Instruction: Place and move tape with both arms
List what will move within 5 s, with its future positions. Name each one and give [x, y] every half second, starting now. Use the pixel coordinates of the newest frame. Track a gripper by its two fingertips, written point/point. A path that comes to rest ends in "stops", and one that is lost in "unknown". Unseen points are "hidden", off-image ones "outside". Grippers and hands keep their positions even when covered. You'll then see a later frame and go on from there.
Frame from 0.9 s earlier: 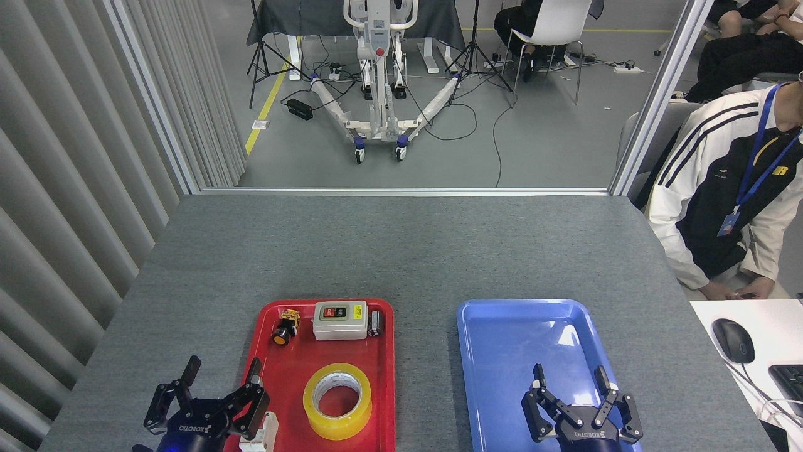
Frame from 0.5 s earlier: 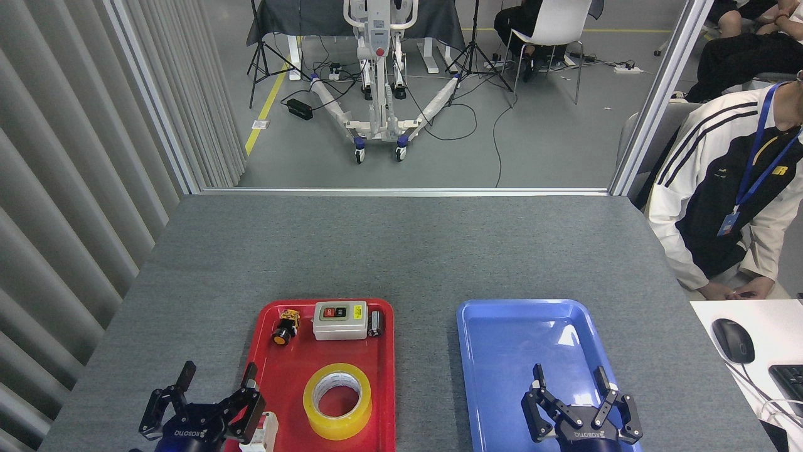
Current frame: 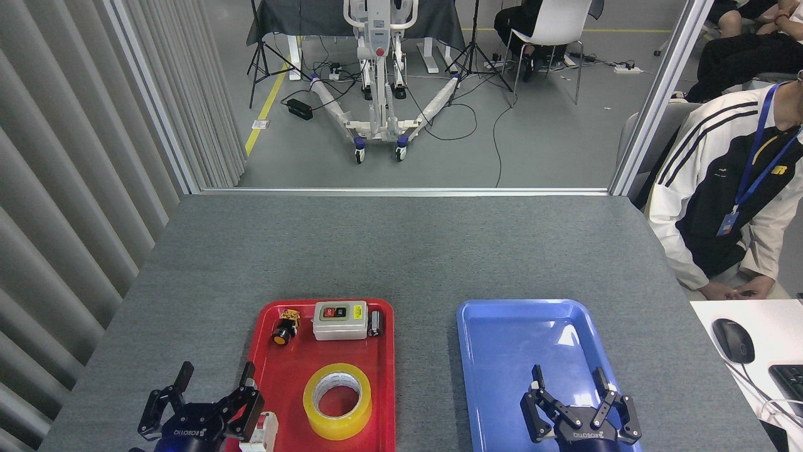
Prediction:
yellow tape roll: [338, 401] [338, 401] [338, 401] [338, 401] [340, 400] [373, 389] [432, 383] [455, 389] [467, 390] [514, 381] [572, 380]
robot's left gripper: [195, 360]/[251, 360] [233, 337]/[286, 343] [284, 354]/[331, 368] [286, 370]/[330, 387] [301, 386]/[312, 390] [367, 368]/[367, 368] [443, 365]/[443, 365] [446, 365]/[446, 365] [454, 369]/[462, 383] [408, 305]/[426, 324] [270, 327]/[305, 342]
robot's right gripper: [592, 368]/[536, 367] [592, 368]/[535, 367] [592, 369]/[535, 368] [592, 369]/[535, 369] [591, 370]/[535, 369] [590, 368]/[533, 369] [524, 375]/[479, 416] [476, 408]/[453, 443] [458, 425]/[458, 425] [491, 410]/[491, 410] [551, 384]/[551, 384]

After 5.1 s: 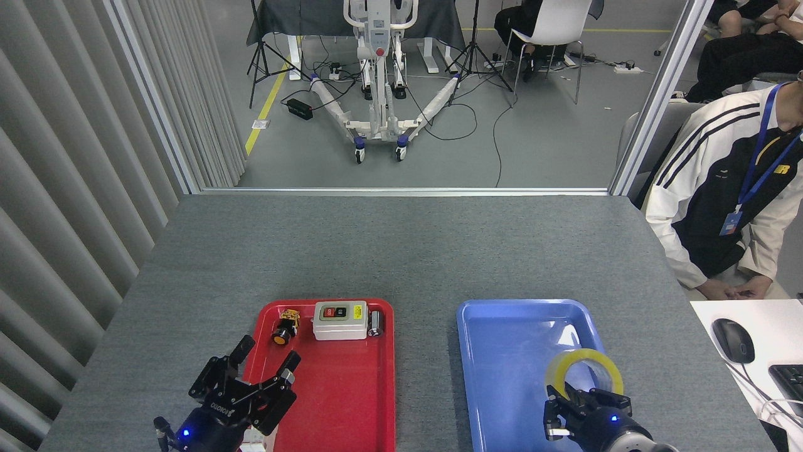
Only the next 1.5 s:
yellow tape roll: [585, 382] [576, 396] stops
robot's left gripper: [258, 335]/[298, 351] [225, 340]/[274, 350] [185, 344]/[240, 343] [185, 354]/[238, 352]
robot's right gripper: [568, 385]/[544, 393] [577, 384]/[529, 398] [588, 343]/[534, 352] [586, 348]/[532, 354]

